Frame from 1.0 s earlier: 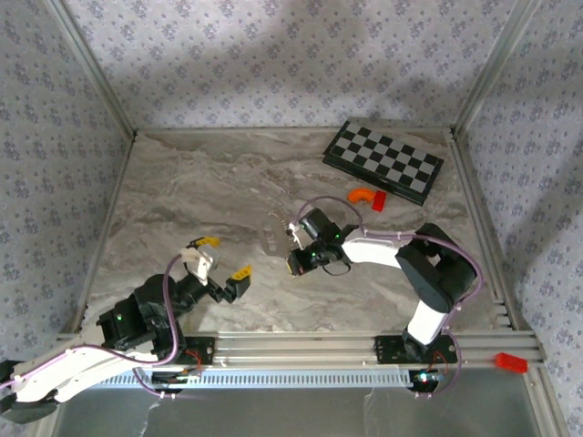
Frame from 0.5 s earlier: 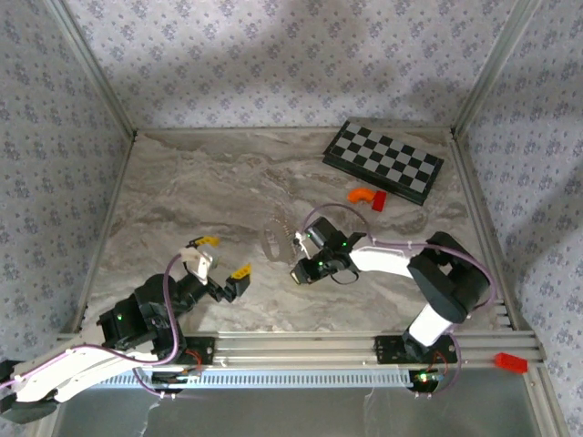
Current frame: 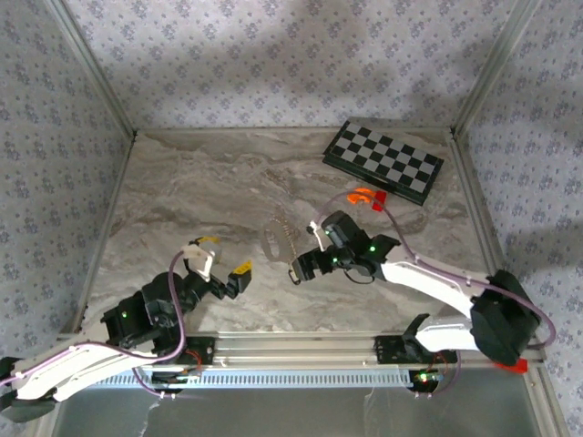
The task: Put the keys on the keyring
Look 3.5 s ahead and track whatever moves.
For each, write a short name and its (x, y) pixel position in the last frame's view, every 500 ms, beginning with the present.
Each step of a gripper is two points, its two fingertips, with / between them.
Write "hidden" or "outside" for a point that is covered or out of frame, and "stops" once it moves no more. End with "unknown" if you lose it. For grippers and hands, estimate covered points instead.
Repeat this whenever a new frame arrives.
robot's left gripper: (218, 241)/(249, 261) (194, 239)/(230, 246) (155, 242)/(192, 234) (153, 238)/(189, 233) (148, 237)/(181, 231) (158, 218)/(190, 214) (155, 215)/(186, 209) (156, 214)/(187, 208)
robot's right gripper: (297, 267)/(321, 255) (354, 230)/(386, 228) (394, 224)/(429, 229) (394, 230)/(428, 236) (388, 214)/(421, 216) (396, 205)/(428, 209) stops

